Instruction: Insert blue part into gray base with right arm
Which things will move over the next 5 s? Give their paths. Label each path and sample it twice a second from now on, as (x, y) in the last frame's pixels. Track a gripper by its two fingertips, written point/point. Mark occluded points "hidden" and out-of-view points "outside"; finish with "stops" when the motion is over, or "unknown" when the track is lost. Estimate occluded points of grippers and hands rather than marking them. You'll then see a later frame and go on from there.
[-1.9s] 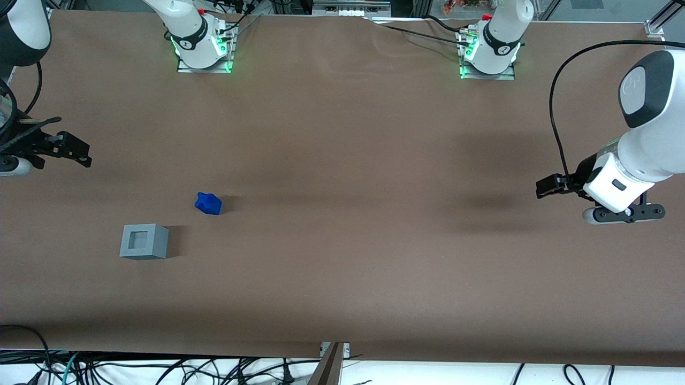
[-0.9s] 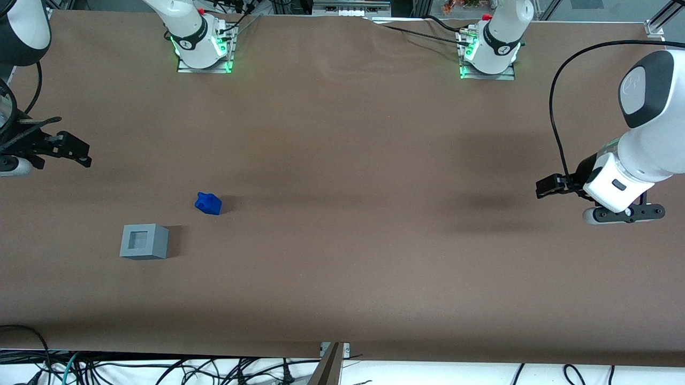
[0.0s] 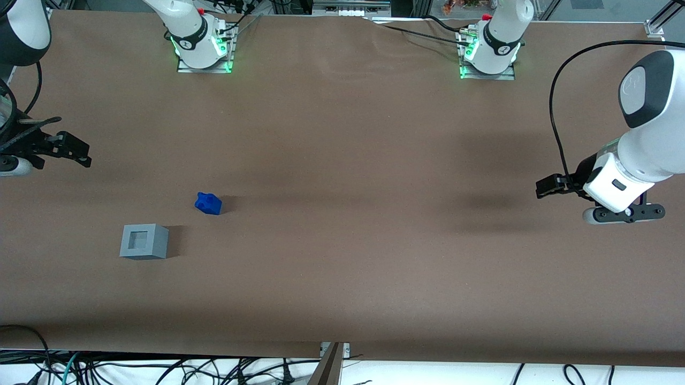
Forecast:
gripper: (46, 166)/(88, 164) (55, 173)/(98, 170) (112, 187)/(150, 187) (163, 201)/(195, 204) (178, 195)/(207, 198) (181, 193)/(209, 197) (183, 194)/(212, 197) (182, 195)/(211, 199) (181, 195)/(210, 199) (190, 195)/(218, 199) (196, 198)/(218, 201)

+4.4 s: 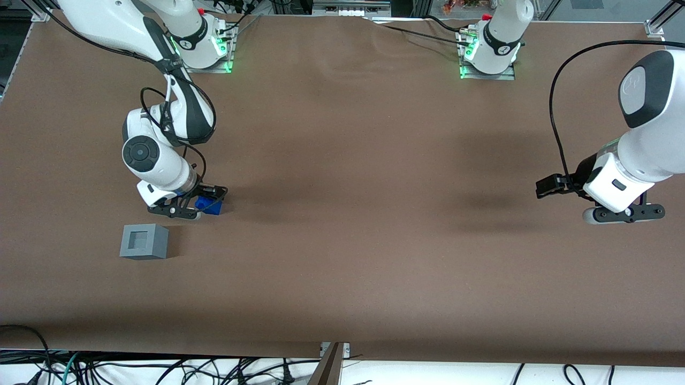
blue part: (209, 203) (208, 205) (196, 210) (176, 214) (131, 213) (124, 218) (127, 228) (130, 235) stops
gripper: (190, 194)/(218, 199) (194, 197)/(219, 201) (198, 201)/(213, 203) (162, 207)/(179, 207) (117, 206)/(136, 205) (112, 213)/(129, 212) (112, 224)/(130, 222) (117, 230)/(134, 228) (118, 233)/(135, 231) (123, 233)/(140, 232) (103, 243)/(137, 239)

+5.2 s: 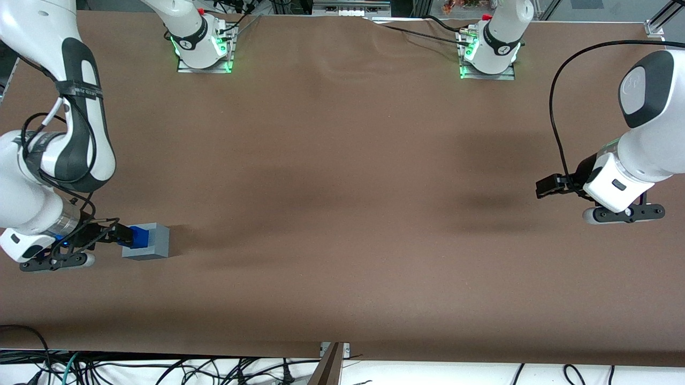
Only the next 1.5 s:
gripper: (96, 246)/(131, 243) (88, 232)/(126, 225) (45, 211)/(94, 202) (47, 169)/(91, 161)

